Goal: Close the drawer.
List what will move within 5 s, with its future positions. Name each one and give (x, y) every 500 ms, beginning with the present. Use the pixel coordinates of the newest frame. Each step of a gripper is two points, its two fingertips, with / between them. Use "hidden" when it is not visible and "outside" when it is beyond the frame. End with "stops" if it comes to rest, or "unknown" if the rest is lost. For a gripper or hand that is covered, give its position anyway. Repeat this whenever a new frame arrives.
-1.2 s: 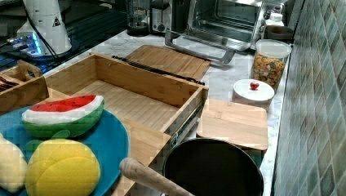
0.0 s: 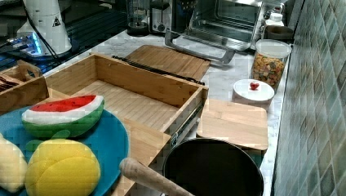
wooden drawer with black handle: (126, 96) (126, 96) (126, 96) (126, 97) (124, 98) (115, 105) (102, 116) (82, 134) (70, 145) stops
black robot gripper: (185, 17)/(189, 18) (183, 37)/(187, 37) (177, 55)/(181, 55) (169, 69)/(174, 70) (160, 73)/(164, 74) (149, 80)/(154, 81) (138, 89)/(143, 90) (120, 104)/(126, 105) (110, 113)/(115, 114) stops

